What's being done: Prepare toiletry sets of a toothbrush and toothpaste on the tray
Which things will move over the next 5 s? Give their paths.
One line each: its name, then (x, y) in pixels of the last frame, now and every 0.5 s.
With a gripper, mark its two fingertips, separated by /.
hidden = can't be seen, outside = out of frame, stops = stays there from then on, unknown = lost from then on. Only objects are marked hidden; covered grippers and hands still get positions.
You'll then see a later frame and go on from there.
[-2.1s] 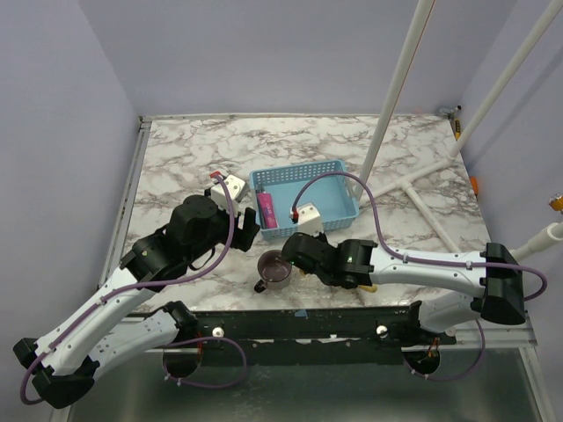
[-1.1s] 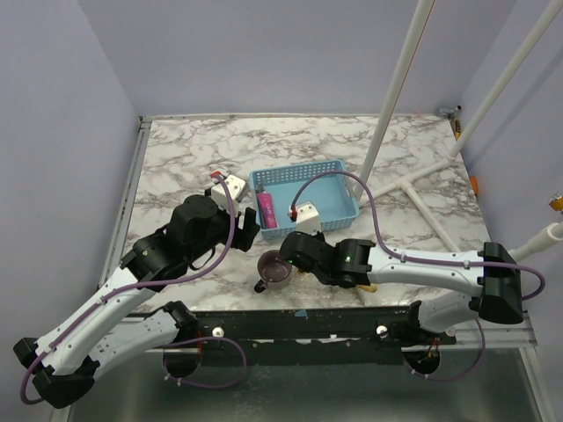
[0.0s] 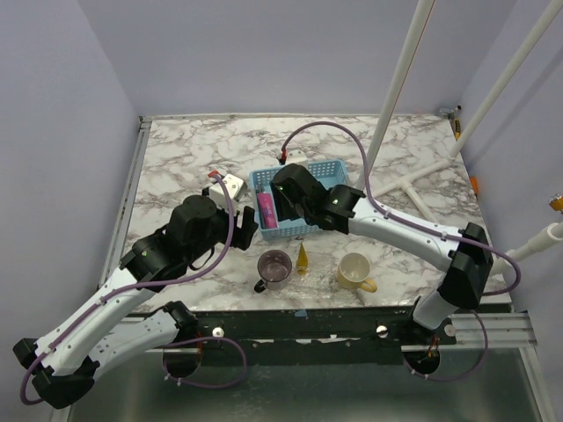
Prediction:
pink toothpaste tube: (267, 211) (267, 211) (267, 211) (268, 211) (269, 207) (275, 189) (282, 192) (269, 211) (266, 212) stops
robot's left gripper: (233, 212)/(257, 224) (231, 211)/(255, 223) (231, 211)/(255, 223) (231, 211)/(255, 223) (231, 211)/(255, 223) (230, 211)/(254, 222) (241, 217)/(264, 227) (253, 226)/(273, 231) (258, 233)/(276, 236) (265, 236)/(275, 238) (268, 240)/(274, 241)
robot's right gripper: (278, 208)/(294, 203) (271, 211)/(286, 206) (265, 211)/(280, 207) (265, 216)/(277, 212) (269, 213)/(273, 212) (275, 189)/(279, 188) (282, 189)/(286, 189) (264, 214)/(268, 214) (262, 213)/(266, 213) (261, 211)/(265, 211) (257, 213)/(268, 213)

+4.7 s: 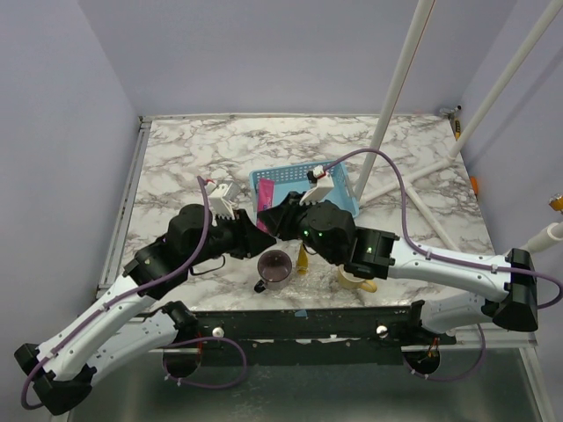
pink toothpaste tube: (264, 210) (263, 214) (271, 229) (277, 261) (274, 280) (270, 294) (269, 299) (272, 305) (294, 285) (317, 270) (325, 259)
robot's left gripper: (269, 238)/(274, 239) (267, 243)/(273, 245) (270, 261)/(274, 264) (268, 296)/(269, 301) (261, 315)/(260, 321) (260, 320)/(258, 327) (258, 323)/(257, 330) (263, 306)/(262, 324) (259, 270)/(269, 289) (245, 256)/(261, 273) (243, 253)/(261, 269)
robot's right gripper: (260, 212)/(265, 212) (256, 216)/(272, 214) (275, 227)/(291, 217) (296, 264)/(304, 241) (290, 288)/(293, 263) (279, 290)/(279, 280) (276, 287)/(276, 287) (280, 290)/(280, 290) (302, 275)/(302, 275) (327, 261)/(327, 261) (329, 249)/(329, 249)

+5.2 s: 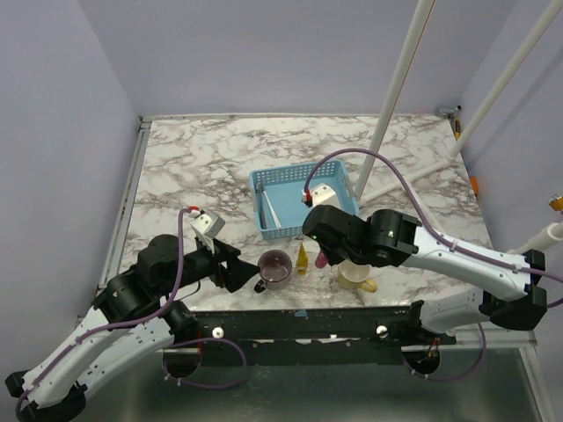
robot's left gripper: (242, 252)/(260, 268) (241, 252)/(259, 267) (241, 252)/(259, 267) (241, 251)/(259, 267) (241, 251)/(259, 266) (241, 251)/(259, 266) (241, 251)/(260, 266) (241, 251)/(260, 265) (239, 250)/(258, 264) (228, 246)/(249, 258) (223, 244)/(244, 256)
robot's right gripper: (327, 246)/(327, 246) (321, 245)/(321, 245) (323, 251)/(323, 251) (324, 250)/(324, 250) (324, 246)/(324, 246) (322, 249)/(322, 249) (318, 251)/(325, 247) (307, 236)/(316, 231) (283, 218)/(294, 212) (259, 205)/(271, 200) (244, 205)/(257, 201)

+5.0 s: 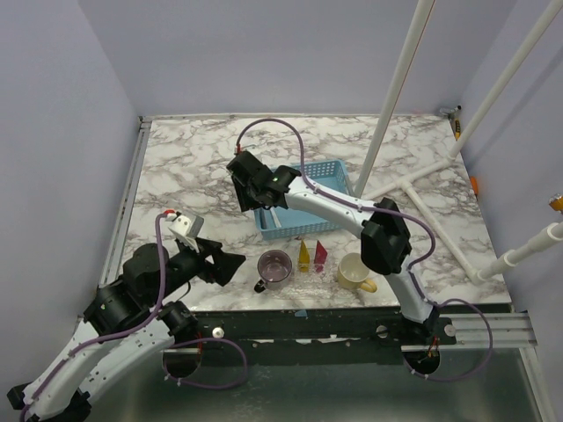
blue plastic basket: (304, 198) (304, 198) (298, 193) (290, 189) (284, 186) (286, 188) (289, 194) (293, 198) stops
white toothbrush: (271, 207) (271, 207) (268, 207) (259, 200) (256, 195) (261, 198) (267, 204) (272, 209) stops
grey toothbrush: (262, 206) (262, 206) (259, 206) (251, 198) (248, 193) (250, 197) (254, 204) (258, 210) stops
robot's right gripper: (244, 205)/(257, 201) (247, 206)/(257, 203) (250, 204)/(251, 204) (244, 192)/(244, 192) (240, 186)/(240, 186) (240, 189)/(240, 188) (243, 199)/(244, 199) (242, 205)/(250, 204) (244, 196)/(253, 195) (266, 185)/(274, 183) (269, 203)/(278, 200)

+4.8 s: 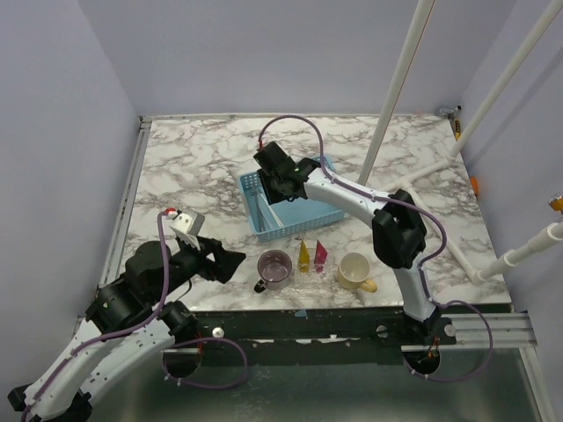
white toothbrush: (272, 209) (272, 209) (272, 209) (272, 209) (272, 209) (277, 202) (282, 186) (290, 208) (295, 236) (298, 262) (301, 280)
robot's left gripper: (222, 242)/(244, 253) (229, 241)/(253, 252) (232, 242)/(256, 253) (232, 242)/(255, 253) (232, 242)/(255, 253) (232, 242)/(255, 253) (235, 242)/(257, 254) (244, 248)/(263, 264) (259, 252)/(270, 272) (272, 258)/(279, 274) (276, 257)/(280, 269)
robot's right gripper: (270, 199)/(280, 196) (268, 205)/(278, 201) (268, 210)/(277, 206) (270, 207)/(272, 206) (271, 206)/(271, 206) (272, 194)/(272, 194) (278, 176)/(278, 176) (283, 197)/(283, 197) (298, 252)/(298, 252) (299, 271)/(299, 271) (293, 278)/(293, 278)

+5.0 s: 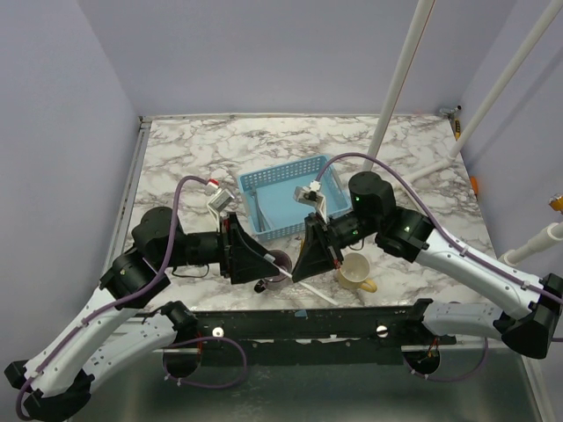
white toothbrush: (301, 280) (299, 280) (296, 285) (293, 283) (285, 282) (289, 286) (276, 279) hidden hidden hidden hidden
robot's left gripper: (276, 257)/(280, 269) (274, 259)/(277, 266) (276, 261)/(276, 262) (274, 261)/(274, 261) (266, 264)/(266, 264) (278, 272)/(278, 273) (279, 261)/(280, 261) (284, 258)/(285, 258) (290, 261)/(291, 262) (293, 261)/(294, 261) (300, 261)/(300, 261)
robot's right gripper: (293, 278)/(293, 278) (290, 278)/(290, 278) (289, 278)/(289, 278) (289, 279)/(287, 271) (300, 258)/(304, 246) (310, 240)/(319, 231) (313, 241)/(324, 233) (316, 241)/(326, 234) (319, 244)/(329, 236) (320, 249)/(330, 241) (320, 251)/(332, 243)

